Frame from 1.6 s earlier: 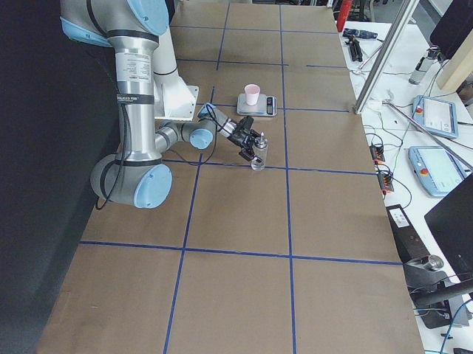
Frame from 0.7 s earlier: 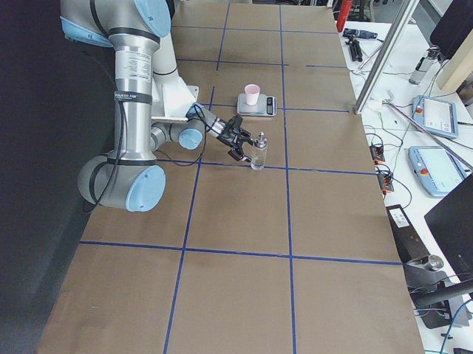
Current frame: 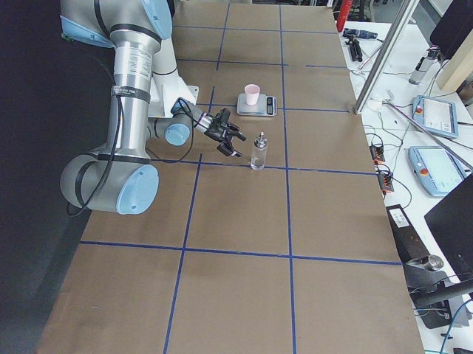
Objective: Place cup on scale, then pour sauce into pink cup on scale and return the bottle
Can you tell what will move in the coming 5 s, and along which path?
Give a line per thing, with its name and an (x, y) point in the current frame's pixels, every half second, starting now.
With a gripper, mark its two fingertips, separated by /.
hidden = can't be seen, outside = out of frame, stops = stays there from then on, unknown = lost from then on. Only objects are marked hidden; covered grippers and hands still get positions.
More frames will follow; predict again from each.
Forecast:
robot's right gripper: (245, 140)/(241, 155) (245, 125)/(240, 139) (256, 121)/(252, 133) (276, 122)/(275, 134) (279, 151)/(284, 167) (261, 180)/(267, 200) (255, 200)/(259, 222) (259, 199)/(262, 222) (258, 201)/(258, 227) (257, 213)/(256, 238) (263, 218)/(261, 244)

